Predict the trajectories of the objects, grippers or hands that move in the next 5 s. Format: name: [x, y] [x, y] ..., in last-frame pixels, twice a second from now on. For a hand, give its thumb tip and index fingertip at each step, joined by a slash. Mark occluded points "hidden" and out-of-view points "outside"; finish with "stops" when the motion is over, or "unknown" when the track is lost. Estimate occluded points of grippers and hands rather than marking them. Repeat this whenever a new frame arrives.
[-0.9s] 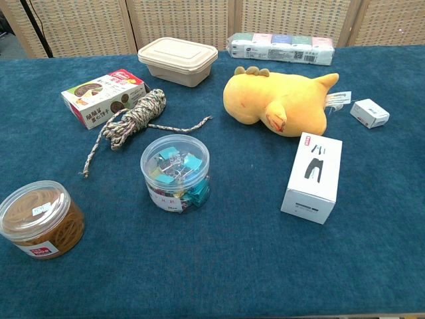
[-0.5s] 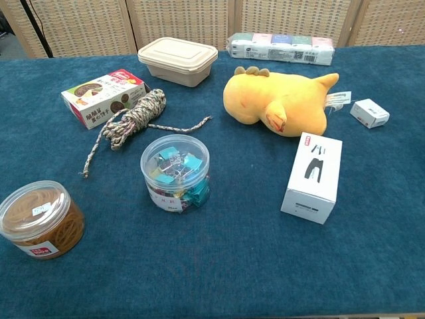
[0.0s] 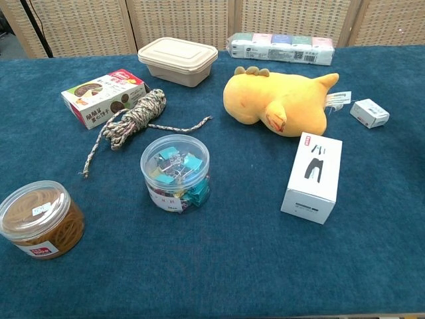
yellow plush dinosaur: [278, 102] [278, 102] [278, 102] [278, 102] [283, 102] [290, 101] [278, 103] [279, 103] [281, 103] [287, 102] [280, 102]
five-fingered robot hand: outside [259, 23]/[292, 0] [200, 62]/[230, 29] [211, 84]/[240, 56] [230, 88]/[258, 61] [256, 88]/[284, 62] [264, 86]/[289, 62] [220, 78]/[248, 51] [224, 87]/[253, 63] [249, 87]/[277, 62] [269, 85]/[296, 62]

